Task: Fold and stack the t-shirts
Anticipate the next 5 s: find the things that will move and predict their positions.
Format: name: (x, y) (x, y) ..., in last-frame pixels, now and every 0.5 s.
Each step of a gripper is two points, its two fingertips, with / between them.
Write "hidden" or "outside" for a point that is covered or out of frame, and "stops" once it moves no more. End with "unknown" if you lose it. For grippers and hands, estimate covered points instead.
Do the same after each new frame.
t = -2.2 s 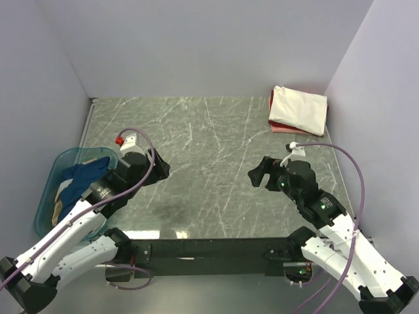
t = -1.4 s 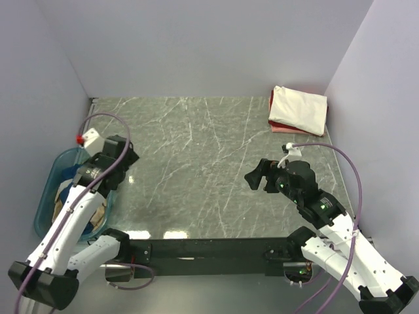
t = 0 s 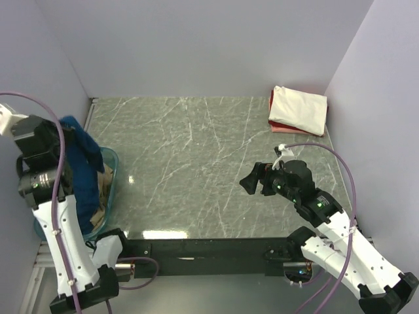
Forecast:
blue printed t-shirt: (77, 173) (132, 139) (173, 159) (185, 168) (180, 169) (180, 169) (185, 172) (192, 177) (193, 174) (200, 164) (205, 158)
robot's left gripper: (64, 125)/(64, 125) (145, 75)/(145, 75) (229, 123)/(229, 123) (222, 121)/(234, 117) (156, 169)/(164, 162) (143, 200)/(152, 189) (139, 183)/(147, 172) (148, 165)/(155, 157) (152, 152)/(152, 152) (126, 126)/(126, 126) (134, 103)/(134, 102)
robot's right gripper: (240, 181)/(259, 180) (241, 181)/(260, 179) (243, 180)/(262, 181) (233, 177)/(249, 179) (216, 183)/(230, 185) (214, 169)/(219, 171) (240, 156)/(240, 156) (256, 156)/(256, 156) (260, 157)/(260, 157) (276, 148)/(276, 148) (274, 139)/(277, 141)

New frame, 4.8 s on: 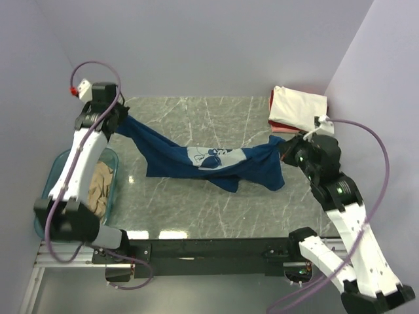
robot's left gripper: (123, 112)/(123, 112) (136, 132)/(146, 122) (137, 178)/(141, 171) (141, 175)/(146, 167) (142, 166)/(142, 166) (136, 156)/(136, 156) (134, 151)/(134, 151) (129, 147)/(129, 147) (131, 149)/(131, 149) stops
robot's right gripper: (278, 144)/(278, 144) (271, 143)/(284, 151) (266, 168)/(277, 174) (265, 168)/(275, 174) (263, 172)/(274, 179) (264, 183)/(272, 189) (265, 185)/(265, 185) (268, 172)/(271, 174) (263, 185)/(271, 191) (267, 174)/(275, 181) (267, 173)/(272, 178)

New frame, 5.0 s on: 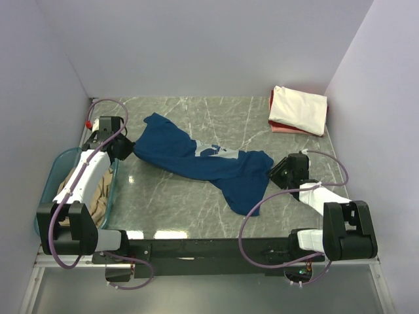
blue printed t-shirt: (208, 164) (208, 163) (204, 153) (207, 161) (205, 162) (205, 162) (205, 162) (205, 162) (208, 158) (207, 155) (196, 146)
robot's left gripper: (132, 150)/(132, 150) (132, 151)/(132, 151) (130, 154)/(130, 154) (137, 172)/(139, 170) (138, 173)/(143, 168) (132, 174)/(135, 170) (139, 182)/(141, 179) (140, 180)/(143, 177) (129, 160)/(129, 160) (97, 130)/(97, 130) (83, 98)/(83, 98)
robot's right gripper: (267, 173)/(272, 178) (265, 175)/(265, 175) (276, 143)/(276, 143) (276, 148)/(276, 148) (273, 151)/(273, 151) (273, 150)/(273, 150) (272, 150)/(272, 150) (270, 153)/(270, 153) (276, 149)/(276, 149) (297, 126)/(297, 126) (307, 103)/(307, 103)

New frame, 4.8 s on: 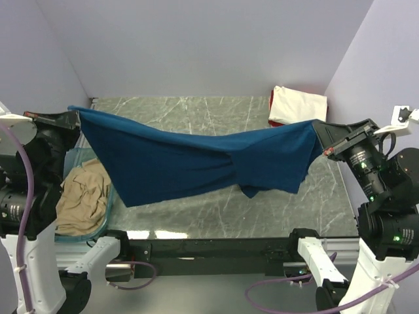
blue printed t-shirt: (195, 159) (199, 118) (205, 85) (207, 124) (206, 140) (206, 141) (206, 141) (206, 141) (206, 142) (205, 145) (205, 147)
robot's left gripper: (76, 112)/(76, 112) (99, 54)/(99, 54) (90, 61)/(90, 61) (135, 162)/(135, 162) (136, 169)/(136, 169) (134, 168)/(134, 168) (134, 169)/(134, 169) (135, 171)/(135, 171) stops
robot's right gripper: (313, 117)/(313, 117) (288, 61)/(288, 61) (285, 50)/(285, 50) (267, 152)/(267, 152) (272, 155)/(279, 162) (240, 176)/(247, 178) (227, 178)/(234, 177) (227, 181)/(231, 180) (231, 189)/(231, 189) (236, 206)/(236, 206) (218, 198)/(218, 198)

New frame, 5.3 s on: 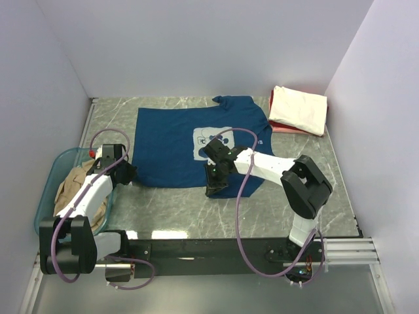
robot's right gripper: (208, 194)/(208, 194) (201, 170)/(203, 171) (218, 183)/(226, 184) (228, 192)/(238, 194) (232, 183)/(241, 186) (239, 177)/(239, 177) (239, 174)/(247, 176) (239, 182)/(248, 185) (242, 170)/(242, 170) (235, 158)/(244, 160) (242, 169)/(251, 171)

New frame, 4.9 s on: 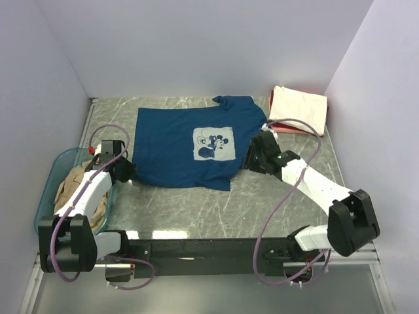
blue printed t-shirt: (202, 145) (202, 145) (203, 146) (203, 147) (206, 150) (207, 155) (204, 154) (204, 149) (204, 146) (204, 143) (204, 141)
robot's left gripper: (135, 172)/(135, 172) (134, 171)/(134, 171) (134, 171)/(134, 171) (133, 175)/(133, 175) (129, 180)/(129, 180) (123, 184)/(123, 184) (133, 173)/(133, 173) (139, 158)/(139, 158) (131, 157)/(131, 157) (128, 155)/(128, 155) (131, 146)/(131, 146)
robot's right gripper: (243, 165)/(252, 167) (228, 186)/(237, 186) (224, 186)/(230, 186) (235, 192)/(235, 192) (254, 200)/(254, 200) (265, 210)/(265, 210) (253, 180)/(253, 180) (254, 149)/(254, 149) (260, 140)/(260, 140) (262, 132)/(262, 132) (265, 133)/(265, 133)

